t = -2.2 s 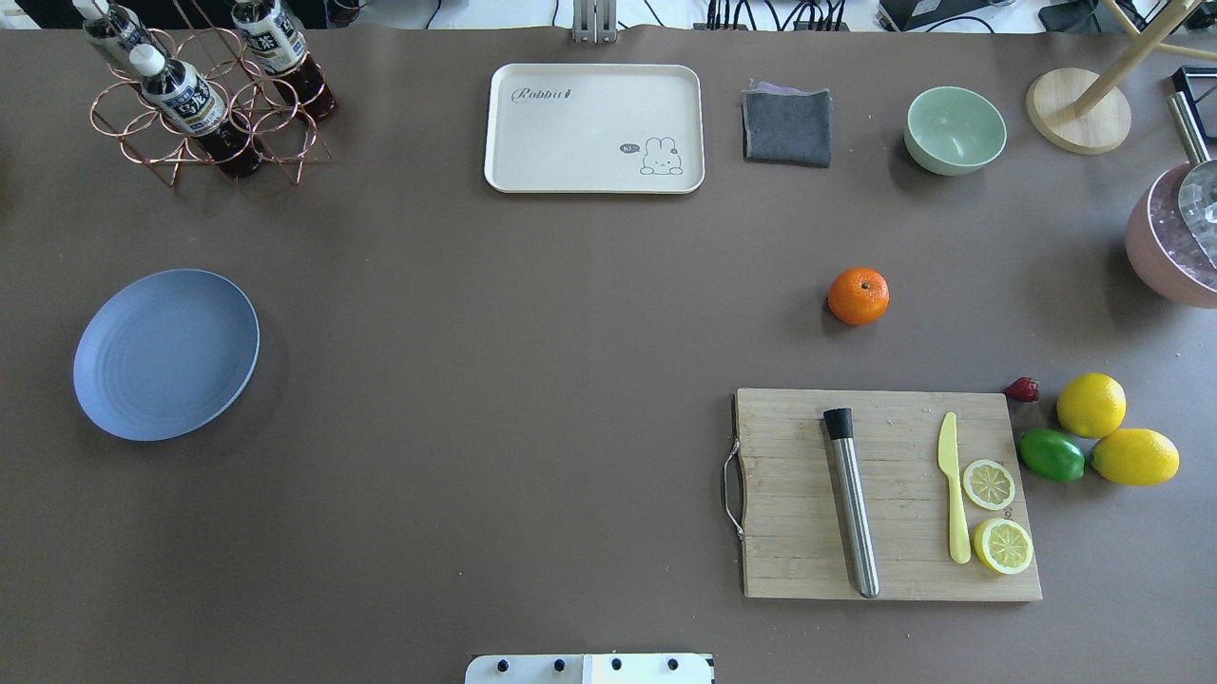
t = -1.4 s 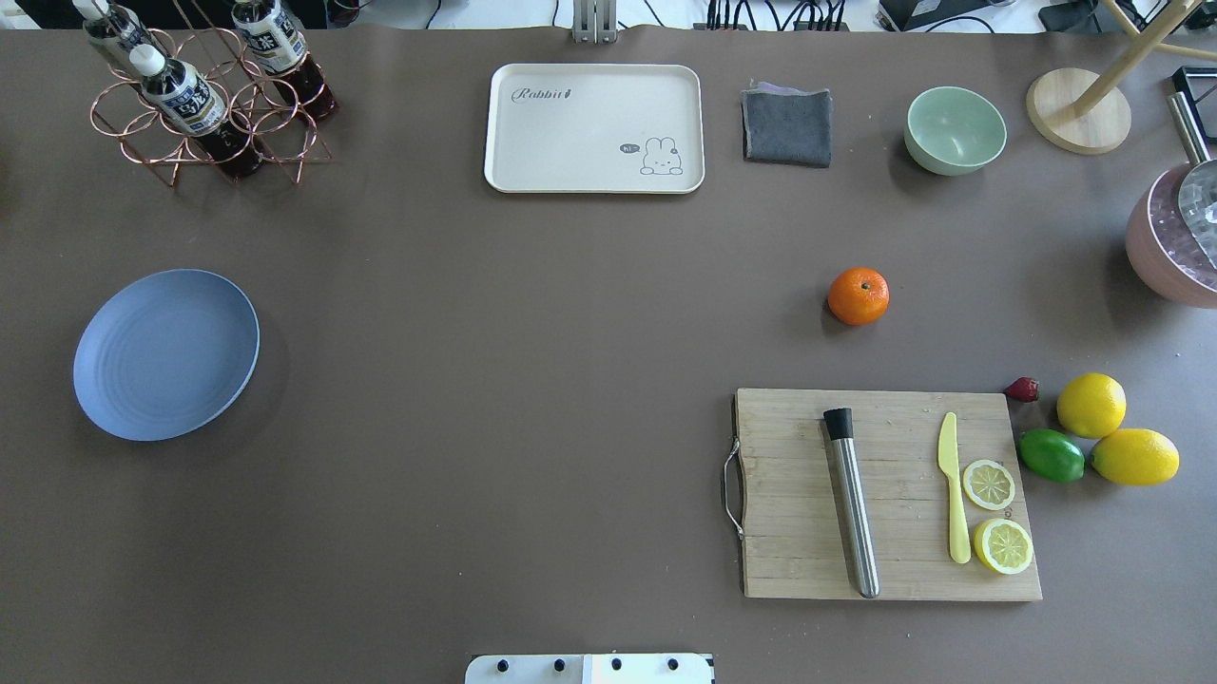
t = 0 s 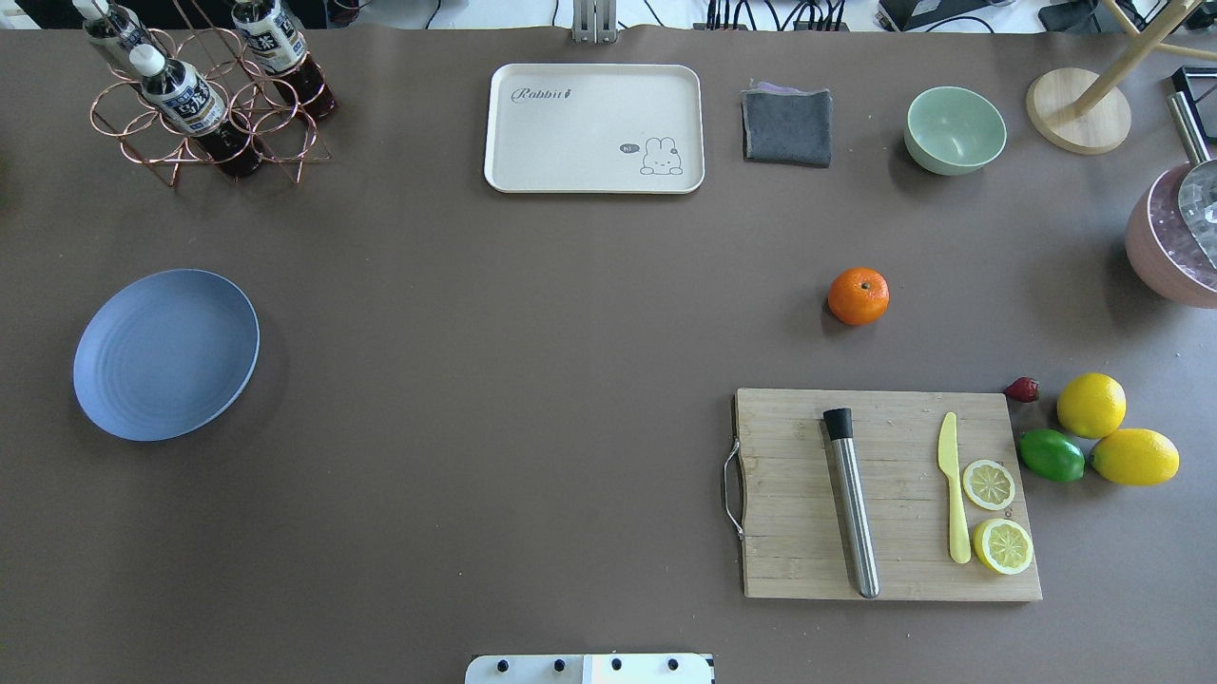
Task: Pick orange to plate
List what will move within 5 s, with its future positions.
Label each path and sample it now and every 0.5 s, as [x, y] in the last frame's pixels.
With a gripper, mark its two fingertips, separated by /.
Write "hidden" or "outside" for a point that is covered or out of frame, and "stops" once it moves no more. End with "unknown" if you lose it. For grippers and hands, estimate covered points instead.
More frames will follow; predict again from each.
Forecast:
blue plate: [165, 355] [165, 355] [165, 355] [165, 355] [171, 356] [197, 359] [315, 335] [474, 344] [541, 375] [599, 407] [603, 410]
robot's left gripper: outside outside/[52, 311] [24, 328]/[79, 342] [48, 329]/[94, 338] [89, 342]/[117, 347] [121, 348]/[124, 349] [222, 324]/[225, 323] [386, 356]/[389, 355] [501, 402]/[504, 401] [510, 419]/[513, 418] [491, 423]/[527, 413]
robot's right gripper: outside outside outside outside outside outside outside [1088, 283]/[1140, 265] [919, 302]/[978, 286] [858, 294]/[920, 281] [831, 296]/[893, 286]

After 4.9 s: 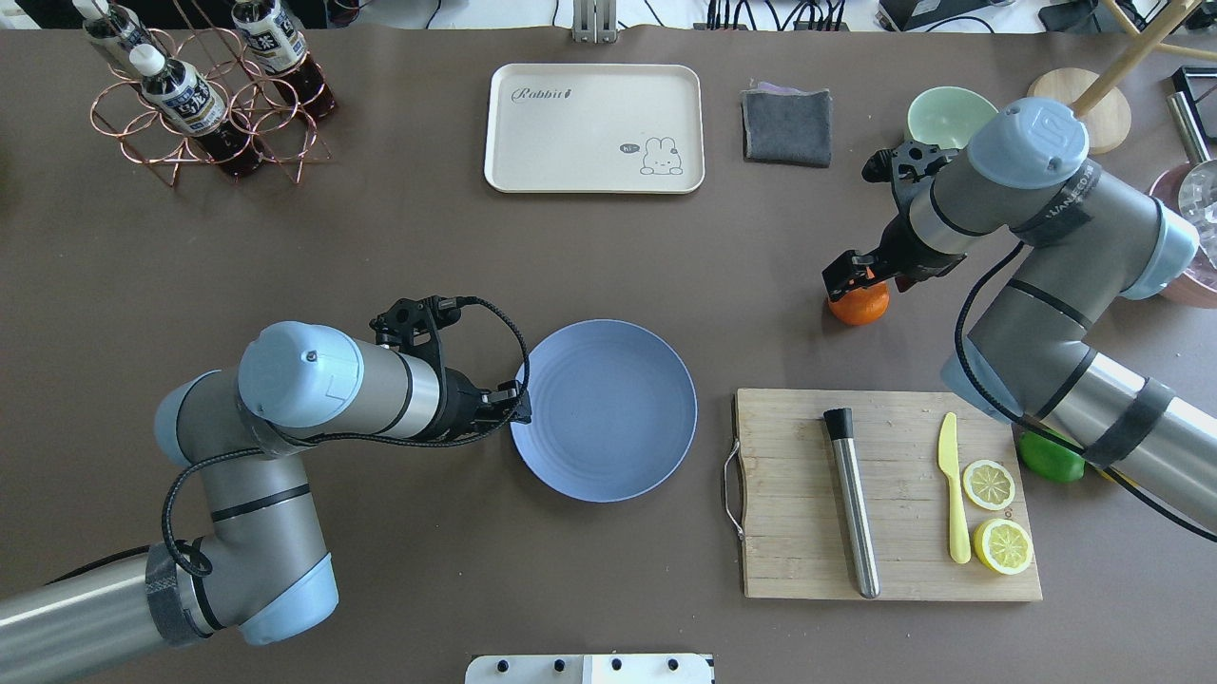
orange: [858, 296] [858, 296] [823, 293] [745, 336] [659, 388] [605, 420] stops
robot's left gripper: [496, 422]/[522, 415] [478, 427]/[540, 411] [460, 411]/[523, 393] [340, 345]/[403, 332] [276, 315]/[339, 308] [272, 315]/[335, 307] [232, 287]/[296, 281] [31, 229]/[98, 239] outside outside outside
robot's right gripper: [833, 294]/[895, 284] [828, 305]/[890, 294] [804, 299]/[855, 291] [659, 352]/[715, 348] [577, 425]/[634, 421] [569, 426]/[634, 421] [624, 367]/[697, 366] [897, 282]/[970, 276] outside outside outside

